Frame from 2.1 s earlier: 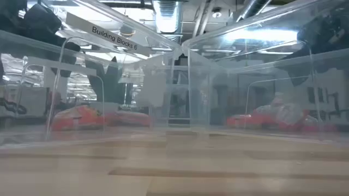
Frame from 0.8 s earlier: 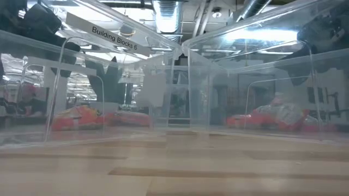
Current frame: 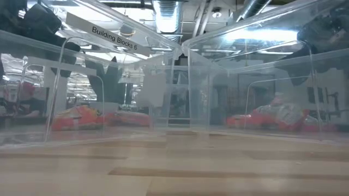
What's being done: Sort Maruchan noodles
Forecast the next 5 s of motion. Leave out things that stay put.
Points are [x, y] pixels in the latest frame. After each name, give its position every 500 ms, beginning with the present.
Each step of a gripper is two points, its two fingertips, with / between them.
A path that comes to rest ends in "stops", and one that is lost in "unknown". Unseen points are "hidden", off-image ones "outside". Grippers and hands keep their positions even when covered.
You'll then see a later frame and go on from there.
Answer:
orange Maruchan ramen packet: [90, 117] [90, 117] [90, 117] [90, 117] [90, 117] [90, 117] [90, 117] [90, 117] [90, 117] [87, 113] [85, 102]
robot's left gripper: [79, 48]/[79, 48] [79, 48]/[79, 48] [79, 48]/[79, 48] [79, 48]/[79, 48] [79, 48]/[79, 48] [86, 45]/[86, 45] [92, 60]/[93, 56] [80, 103]/[88, 103] [82, 115]/[91, 116] [86, 117]/[86, 117] [93, 92]/[93, 92]

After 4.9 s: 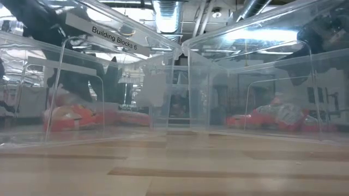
orange Maruchan ramen packet: [83, 107] [98, 77] [117, 44] [160, 42] [182, 71] [184, 108] [185, 115] stops
robot's left gripper: [90, 99]/[90, 99] [99, 68]/[99, 68] [123, 32]/[123, 32] [168, 32]/[168, 32] [179, 55]/[181, 54] [181, 52]/[185, 48] [179, 46]/[183, 40] [151, 22]/[150, 13] [124, 23]/[118, 13] [122, 22]/[115, 12] [122, 22]/[115, 12]
robot's right gripper: [277, 62]/[275, 64] [277, 62]/[275, 64] [277, 62]/[275, 64] [277, 62]/[275, 64] [277, 62]/[275, 64] [277, 62]/[275, 64] [277, 62]/[275, 64] [277, 62]/[275, 64] [277, 62]/[275, 64] [277, 62]/[275, 64] [271, 17]/[270, 19]

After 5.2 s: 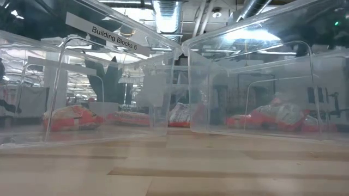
orange Maruchan ramen packet: [282, 113] [282, 113] [282, 113] [283, 113] [284, 113] [266, 67] [249, 21] [271, 14] [267, 28] [238, 108] [234, 118]
robot's left gripper: [122, 22]/[115, 12] [123, 23]/[116, 13] [123, 24]/[116, 13] [123, 26]/[116, 15] [123, 26]/[116, 16] [123, 27]/[117, 17] [123, 27]/[117, 17] [123, 27]/[117, 17] [123, 27]/[117, 17] [123, 27]/[117, 17] [124, 47]/[121, 38]
robot's right gripper: [267, 30]/[267, 33] [265, 74]/[274, 80] [268, 102]/[282, 104] [269, 109]/[282, 111] [273, 108]/[273, 108] [252, 57]/[252, 57] outside outside outside outside/[248, 1] [253, 35]/[258, 42]

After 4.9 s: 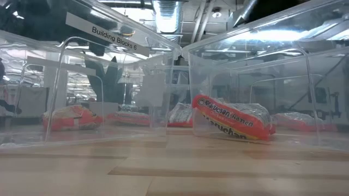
orange Maruchan ramen packet: [73, 118] [73, 118] [73, 118] [73, 118] [73, 118] [73, 119] [78, 119] [103, 116] [106, 117] [103, 118] [102, 119]
robot's left gripper: [124, 36]/[118, 26] [113, 75]/[118, 71] [85, 90]/[89, 85] [68, 99]/[74, 91] [68, 106]/[72, 101] [66, 117]/[70, 114] [71, 114]/[71, 114] [101, 54]/[101, 54] [104, 43]/[104, 43] [102, 93]/[105, 92] [104, 105]/[109, 104]
robot's right gripper: [245, 23]/[250, 33] [267, 40]/[274, 45] [264, 43]/[271, 48] [263, 46]/[271, 50] [264, 46]/[271, 50] [264, 46]/[271, 50] [264, 46]/[271, 50] [262, 45]/[269, 50] [260, 43]/[267, 48] stops

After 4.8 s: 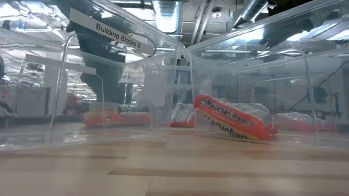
orange Maruchan ramen packet: [102, 119] [101, 119] [101, 119] [100, 95] [116, 33] [119, 50] [117, 89] [116, 117] stops
robot's left gripper: [104, 99]/[109, 97] [105, 115]/[110, 115] [102, 118]/[102, 118] [103, 89]/[103, 89] [121, 23]/[121, 23] [111, 7]/[111, 7] [122, 26]/[119, 23] [135, 35]/[131, 27] [135, 14]/[130, 2] [128, 21]/[122, 9] [127, 20]/[122, 9]
robot's right gripper: [260, 43]/[267, 48] [260, 43]/[267, 48] [260, 43]/[267, 48] [260, 43]/[267, 48] [259, 43]/[266, 48] [258, 43]/[266, 47] [258, 42]/[266, 47] [255, 64]/[265, 65] [248, 96]/[258, 98] [245, 121]/[255, 121] [253, 126]/[254, 126]

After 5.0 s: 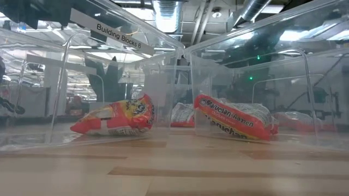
orange Maruchan ramen packet: hidden [248, 99] [236, 48] [274, 82] [298, 103] stops
orange Maruchan ramen packet: [300, 122] [300, 122] [300, 122] hidden hidden hidden hidden hidden hidden [234, 53] [198, 49]
robot's left gripper: [127, 20]/[122, 9] [127, 20]/[121, 8] [128, 23]/[124, 12] [127, 24]/[123, 13] [127, 24]/[123, 14] [127, 27]/[123, 16] [127, 28]/[123, 18] [127, 28]/[123, 18] [127, 28]/[123, 18] [127, 29]/[124, 19] [128, 28]/[126, 20]
robot's right gripper: [253, 126]/[254, 126] [251, 92]/[251, 92] [240, 40]/[240, 40] [281, 26]/[280, 28] [286, 23]/[285, 28] [270, 70]/[273, 71] [276, 110]/[292, 109] [279, 127]/[294, 123] [282, 119]/[283, 119] [237, 56]/[237, 56] [190, 36]/[191, 37]

